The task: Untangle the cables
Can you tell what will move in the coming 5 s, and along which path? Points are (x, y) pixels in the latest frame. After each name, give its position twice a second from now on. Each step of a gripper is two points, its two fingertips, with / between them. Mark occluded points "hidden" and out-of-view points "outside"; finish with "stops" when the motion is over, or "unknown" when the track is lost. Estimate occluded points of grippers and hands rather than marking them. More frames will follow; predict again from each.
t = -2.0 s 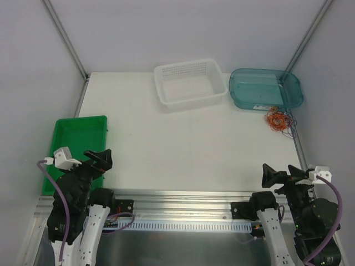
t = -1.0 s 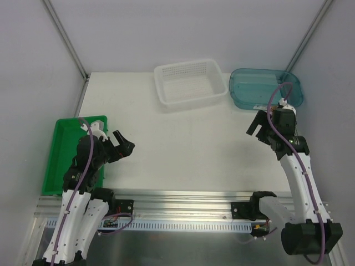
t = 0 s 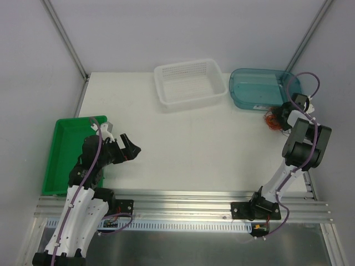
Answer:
tangled orange and dark cable bundle: (277, 121) (255, 130) (202, 151) (185, 176) (185, 175) (185, 175) (184, 175) (195, 162) (215, 151) (220, 161) (221, 167)
thin black cable: (283, 125) (260, 130) (199, 144) (181, 167) (183, 164) (182, 164) (181, 164) (172, 153) (163, 147) (169, 158) (181, 163)
robot's left gripper: (124, 152)/(140, 148) (124, 151)/(140, 148) (128, 152)/(143, 149) (138, 156)/(151, 152) (158, 159)/(173, 159) (176, 160)/(187, 165) (178, 159)/(179, 159) (154, 142)/(154, 142) (130, 143)/(131, 143) (132, 156)/(145, 153) (151, 169)/(166, 168)
robot's right gripper: (275, 116)/(281, 125) (260, 128)/(260, 129) (194, 157)/(197, 156) (192, 159)/(205, 154) (194, 158)/(207, 155) (195, 170)/(207, 167) (186, 174)/(198, 172) (198, 168)/(198, 168) (233, 143)/(233, 143) (222, 160)/(237, 159) (198, 164)/(210, 158)

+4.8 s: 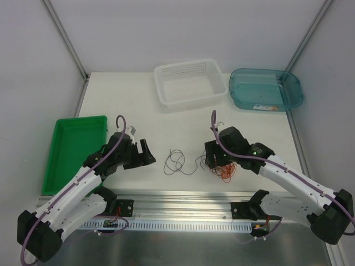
tangled orange and dark cable bundle: (221, 167) (221, 167) (221, 167) (222, 167) (223, 167) (239, 169) (247, 170) (240, 168) (235, 167) stops
thin black cable: (181, 163) (181, 163) (181, 163) (179, 161) (172, 155) (153, 147) (119, 157) (115, 159) (117, 159) (117, 160) (123, 162)
robot's left gripper: (141, 163)/(155, 160) (155, 164)/(168, 164) (166, 159)/(173, 160) (169, 157)/(170, 157) (159, 149)/(159, 149) (125, 139)/(126, 139) (107, 138)/(107, 137) (118, 150)/(133, 147) (124, 154)/(136, 151) (124, 156)/(136, 152) (133, 160)/(142, 157)
robot's right gripper: (206, 162)/(219, 157) (195, 164)/(206, 159) (192, 166)/(203, 161) (192, 168)/(203, 163) (201, 163)/(207, 162) (223, 162)/(223, 162) (237, 157)/(237, 157) (205, 156)/(218, 155) (197, 162)/(211, 157) stops

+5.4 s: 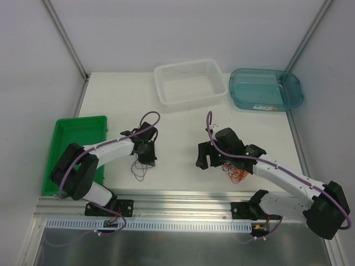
thin black cable: (140, 167) (164, 159) (174, 152) (172, 155) (171, 153) (177, 144) (201, 146) (216, 147) (218, 149) (210, 154) (207, 155)
robot's left gripper: (154, 164)/(155, 164) (177, 148)/(177, 148) (181, 138)/(181, 138) (180, 136)/(180, 136) (179, 135)/(180, 135) (161, 131)/(162, 131) (124, 132)/(124, 132) (117, 123)/(120, 122) (171, 135)/(184, 141) (198, 137)/(210, 142) (202, 139)/(202, 139)
robot's right gripper: (197, 164)/(210, 159) (199, 161)/(212, 157) (187, 156)/(197, 153) (174, 163)/(182, 157) (172, 163)/(175, 161) (192, 150)/(192, 150) (232, 142)/(232, 142) (249, 124)/(249, 124) (228, 133)/(228, 133) (218, 138)/(218, 138) (216, 139)/(216, 139)

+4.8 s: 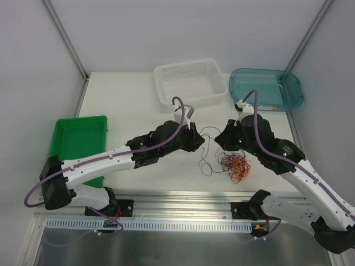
thin black cable: (209, 154) (205, 156) (204, 158) (203, 159) (201, 161) (200, 161) (201, 161) (200, 160) (199, 160) (198, 162) (198, 163)
robot's left gripper: (202, 139)/(205, 140) (194, 144)/(194, 144) (191, 143)/(192, 143) (191, 141)/(191, 142) (189, 143)/(190, 143) (190, 145)/(191, 146) (189, 145)/(190, 145) (189, 145)/(189, 145) (189, 145)/(189, 145) (190, 146)/(191, 147) (190, 149)/(192, 150)
robot's right gripper: (216, 139)/(216, 139) (217, 144)/(217, 144) (201, 155)/(201, 155) (194, 159)/(194, 159) (204, 153)/(207, 150) (198, 149)/(200, 147) (201, 159)/(204, 156) (198, 155)/(201, 152) (198, 153)/(198, 153) (198, 157)/(198, 157) (197, 161)/(197, 161)

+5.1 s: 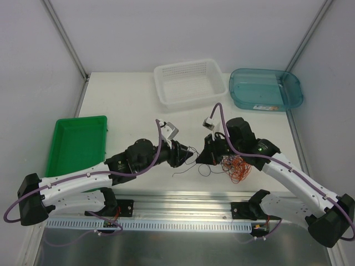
thin black cable: (197, 163) (197, 163) (197, 165) (196, 165) (195, 164) (192, 161) (191, 161) (192, 164) stops
robot's left gripper: (188, 148)/(193, 152) (171, 144)/(186, 154) (175, 142)/(192, 148) (174, 146)/(185, 151) (182, 154)/(183, 155) (171, 148)/(172, 148) (171, 149)/(171, 149) (175, 153)/(175, 153) (176, 153)/(176, 153) stops
robot's right gripper: (196, 161)/(196, 161) (196, 160)/(196, 160) (196, 162)/(196, 162) (195, 163)/(195, 163) (193, 162)/(193, 162) (192, 161)/(193, 160) (191, 159)/(194, 155) (185, 156)/(186, 154) (184, 160)/(184, 159) stops

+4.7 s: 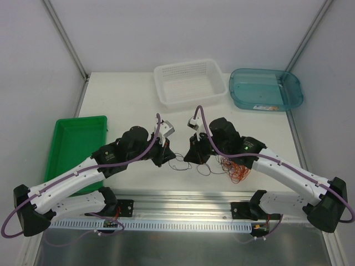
thin black cable: (192, 165) (192, 165) (190, 158) (184, 159) (182, 159) (183, 160) (184, 160) (185, 160) (186, 157) (191, 155) (193, 154)
robot's left gripper: (176, 155)/(176, 155) (173, 155)/(174, 155) (158, 145)/(158, 145) (147, 148)/(148, 148) (154, 150)/(155, 150) (157, 152)/(158, 152) (157, 151)/(158, 151) (156, 150)/(157, 150) (148, 152)/(148, 152) (159, 155)/(160, 154) (160, 167)/(169, 159)
robot's right gripper: (184, 159)/(184, 159) (186, 157)/(186, 157) (195, 153)/(195, 153) (219, 143)/(219, 143) (185, 152)/(191, 150) (173, 154)/(178, 153) (172, 155)/(175, 154) (175, 157)/(176, 157) (183, 152)/(183, 152) (195, 144)/(195, 144) (192, 136)/(192, 136)

